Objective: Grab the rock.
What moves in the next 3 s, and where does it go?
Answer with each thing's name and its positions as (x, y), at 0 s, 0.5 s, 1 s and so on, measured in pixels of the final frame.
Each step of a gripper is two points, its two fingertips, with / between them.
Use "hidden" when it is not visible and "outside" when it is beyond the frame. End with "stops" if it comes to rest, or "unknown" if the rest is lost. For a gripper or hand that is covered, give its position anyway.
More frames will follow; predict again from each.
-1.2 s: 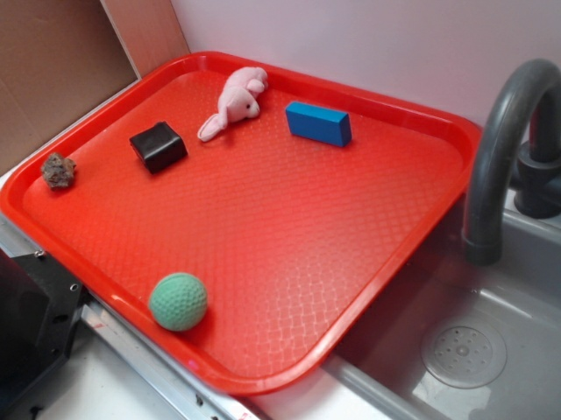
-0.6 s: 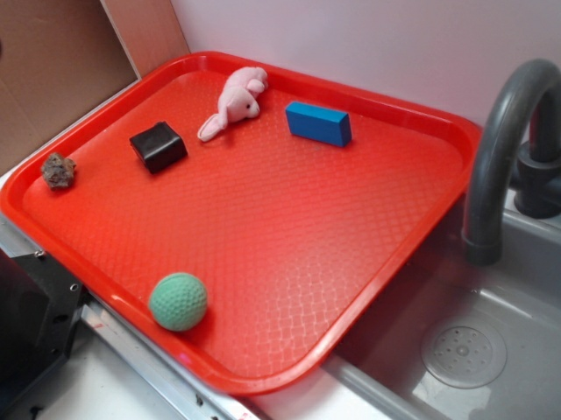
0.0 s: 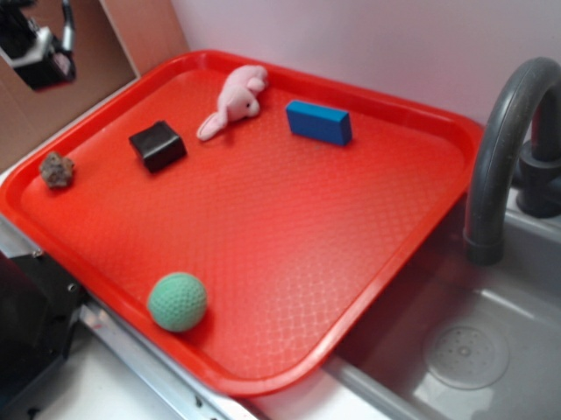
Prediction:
brown rock: (58, 171) (58, 171) (58, 171) (59, 171) (55, 175) (47, 170) (53, 134)
robot's right gripper: outside/(58, 87) (23, 154)/(85, 129) (23, 172)/(83, 151) (26, 184)/(84, 164) (30, 193)/(73, 177) (28, 183)/(68, 166) (68, 105)/(111, 91)

